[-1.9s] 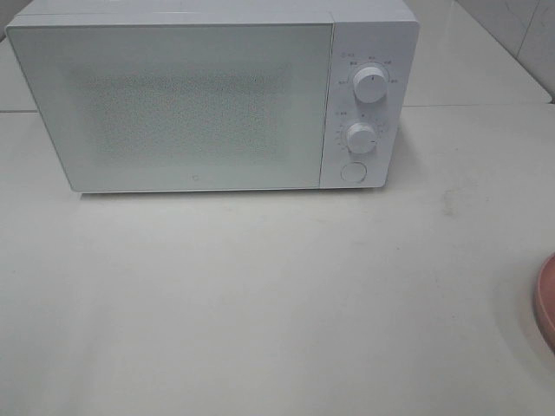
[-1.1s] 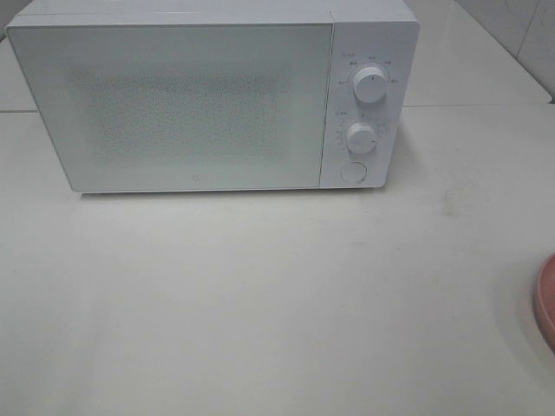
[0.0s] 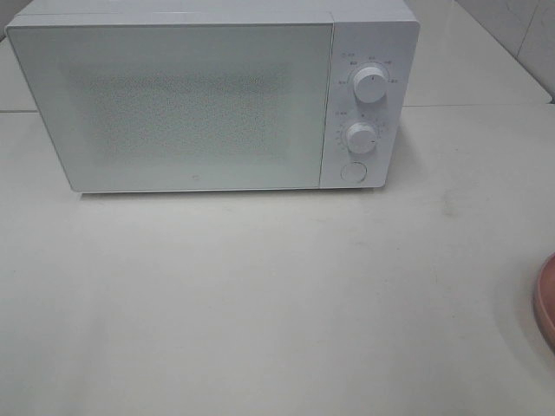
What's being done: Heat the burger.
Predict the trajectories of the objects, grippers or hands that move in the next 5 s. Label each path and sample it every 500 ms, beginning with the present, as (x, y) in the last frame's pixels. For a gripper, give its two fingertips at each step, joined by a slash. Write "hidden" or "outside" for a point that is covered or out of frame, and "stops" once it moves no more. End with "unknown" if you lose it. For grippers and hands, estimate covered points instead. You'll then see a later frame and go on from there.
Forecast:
black robot gripper: outside (543, 152)/(553, 143) (494, 150)/(553, 143) (453, 163)/(540, 157) (416, 185)/(513, 181) (385, 186)/(484, 182) (383, 173)/(460, 185) (400, 187)/(413, 206) (396, 190)/(401, 201) (379, 193)/(381, 200) (359, 186)/(361, 192)

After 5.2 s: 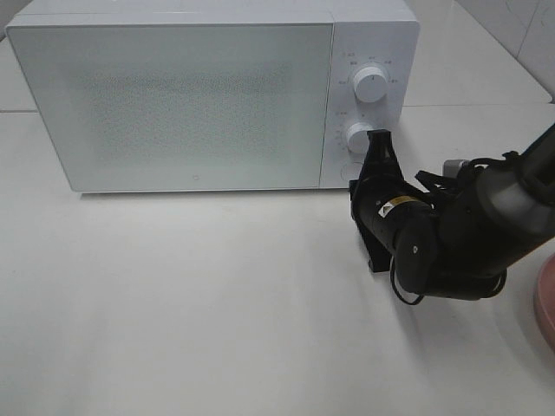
white microwave door: (180, 107) (180, 107) (180, 107) (180, 107) (160, 149) (133, 175) (126, 180) stops
black robot gripper: (352, 182)/(354, 188) (350, 166)/(352, 172) (349, 168)/(350, 174) (349, 168)/(351, 174) (349, 168)/(350, 174) (349, 167)/(350, 173) (347, 169)/(348, 176) (343, 182)/(343, 190) (364, 220)/(369, 224) (429, 255)/(448, 253) (463, 278)/(494, 271)

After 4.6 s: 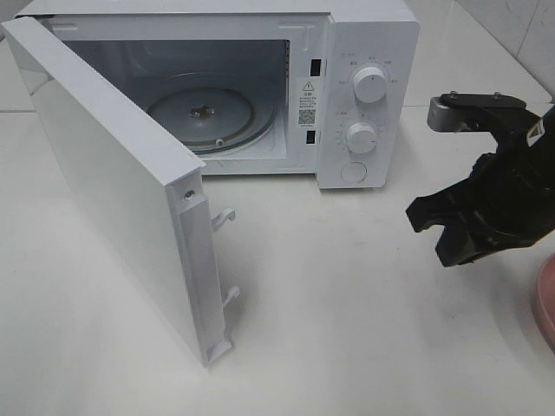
pink plate: (550, 302) (550, 302) (550, 302) (550, 302) (550, 302) (552, 306) (553, 312) hidden hidden hidden (553, 256)
black robot gripper: (444, 263)/(467, 258) (468, 282)/(501, 274) (492, 301)/(535, 290) (504, 318)/(553, 305) (504, 331)/(553, 317) (525, 330)/(552, 320) (544, 326)/(551, 320) (553, 315)/(553, 309) (553, 310)/(553, 305) (553, 314)/(553, 309) (553, 319)/(553, 314)

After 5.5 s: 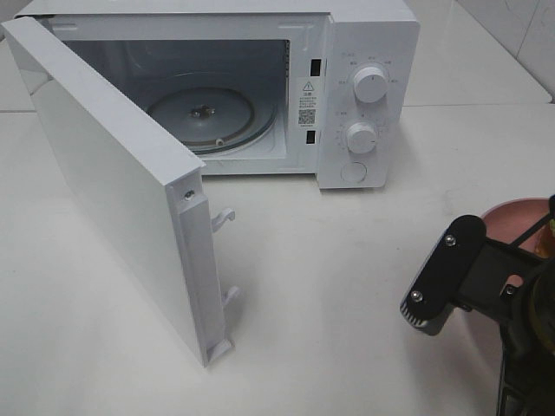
pink plate: (539, 270) (499, 257) (460, 244) (416, 244) (373, 243) (358, 230) (344, 218) (329, 212) (310, 199) (286, 182) (257, 174)
burger: (552, 236) (509, 217) (467, 198) (415, 196) (362, 193) (344, 186) (330, 174) (313, 169) (293, 157) (267, 140) (239, 135)
black robot gripper: (553, 326)/(553, 317) (522, 314)/(523, 305) (490, 302)/(492, 293) (458, 297)/(460, 288) (427, 292)/(429, 283) (415, 272)/(418, 265) (406, 255)/(410, 247) (394, 258)/(398, 249) (374, 252)/(379, 242) (344, 229)/(349, 219) (311, 209)/(315, 201)

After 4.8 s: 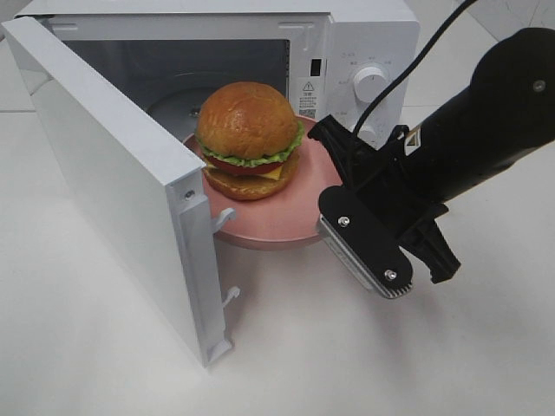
pink plate: (269, 180) (239, 164) (223, 151) (216, 140) (209, 128) (199, 117) stops
burger: (249, 140) (223, 128) (210, 116) (204, 106) (198, 95) (194, 82) stops
black robot gripper: (325, 218)/(330, 211) (289, 195)/(293, 188) (267, 177)/(271, 170) (254, 163)/(258, 156) (242, 149)/(245, 142) (227, 137)/(231, 130) (222, 140)/(225, 132) (225, 156)/(222, 121) (236, 171)/(232, 99) (255, 187)/(249, 82) (284, 207)/(279, 78)

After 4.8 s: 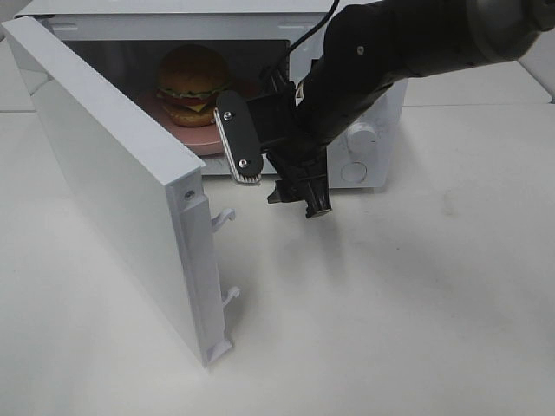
black robot gripper: (271, 199)/(265, 76) (305, 218)/(302, 80) (376, 248)/(392, 135) (447, 278)/(483, 190) (504, 302)/(553, 234) outside outside outside outside outside outside

